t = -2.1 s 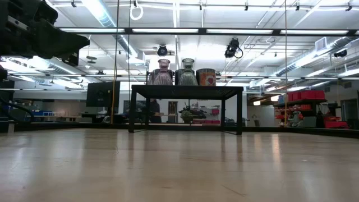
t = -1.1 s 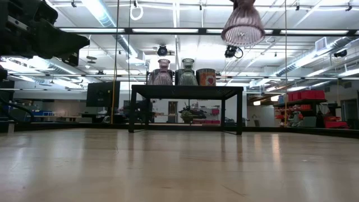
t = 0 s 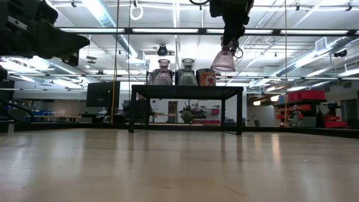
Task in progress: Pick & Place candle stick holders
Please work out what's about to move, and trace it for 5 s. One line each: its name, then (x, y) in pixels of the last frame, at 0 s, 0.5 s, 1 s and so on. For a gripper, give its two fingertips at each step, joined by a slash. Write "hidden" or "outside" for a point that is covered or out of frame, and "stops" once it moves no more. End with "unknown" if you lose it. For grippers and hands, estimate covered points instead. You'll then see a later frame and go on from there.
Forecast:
pink ribbed glass candlestick holder: (225, 55) (225, 54) (223, 56) (219, 65) (216, 72) stops
robot's right gripper: (224, 46)/(225, 50) (227, 51)/(227, 54) (223, 42)/(224, 46) (218, 60)/(218, 62) (214, 65)/(215, 67) (213, 65)/(214, 68) (212, 67)/(213, 70) (212, 67)/(213, 70) (211, 67)/(212, 70) (210, 64)/(212, 68) (213, 54)/(214, 60)

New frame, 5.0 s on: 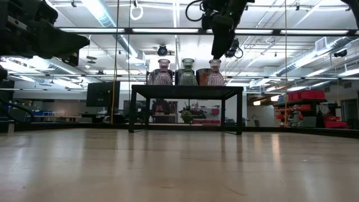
robot's right gripper: (212, 55)/(214, 61) (220, 46)/(221, 52) (234, 66)/(234, 69) (228, 76)/(228, 76) (227, 81)/(227, 81) (218, 77)/(218, 77) (225, 82)/(225, 82) (217, 78)/(217, 78) (216, 78)/(216, 78) (223, 79)/(223, 79) (226, 67)/(226, 67)

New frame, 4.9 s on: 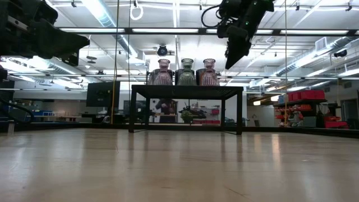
robot's right gripper: (226, 68)/(226, 68) (224, 53)/(224, 53) (222, 41)/(222, 41) (229, 53)/(229, 53) (220, 66)/(220, 66) (216, 76)/(216, 76) (215, 75)/(215, 75) (218, 63)/(218, 63) (209, 32)/(209, 32) (204, 22)/(204, 22) (210, 28)/(210, 28)

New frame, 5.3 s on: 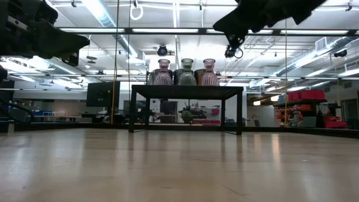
robot's right gripper: (216, 27)/(216, 27) (244, 52)/(243, 53) (265, 73)/(264, 74) (274, 68)/(274, 69) (281, 60)/(280, 61) (287, 59)/(287, 59) (290, 48)/(289, 48) (291, 42)/(291, 43) stops

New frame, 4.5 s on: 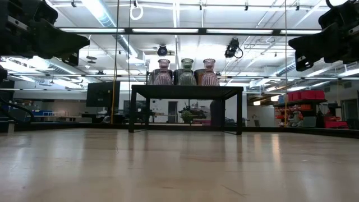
robot's left gripper: (87, 42)/(85, 41) (87, 42)/(85, 41) (87, 42)/(85, 41) (87, 24)/(86, 23) (97, 20)/(97, 20) (121, 8)/(121, 8) (136, 12)/(136, 12) (141, 43)/(141, 43) (140, 51)/(141, 51) (142, 68)/(142, 68) (146, 81)/(147, 81)

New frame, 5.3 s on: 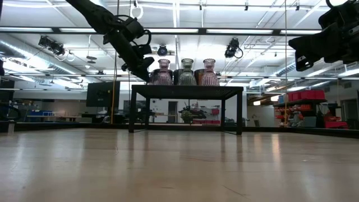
robot's left gripper: (149, 81)/(149, 81) (153, 79)/(153, 79) (155, 78)/(155, 78) (154, 78)/(155, 78) (150, 78)/(150, 78) (145, 62)/(146, 62) (146, 47)/(146, 47) (146, 56)/(146, 56) (148, 58)/(148, 58) (154, 66)/(154, 66) (160, 68)/(160, 68)

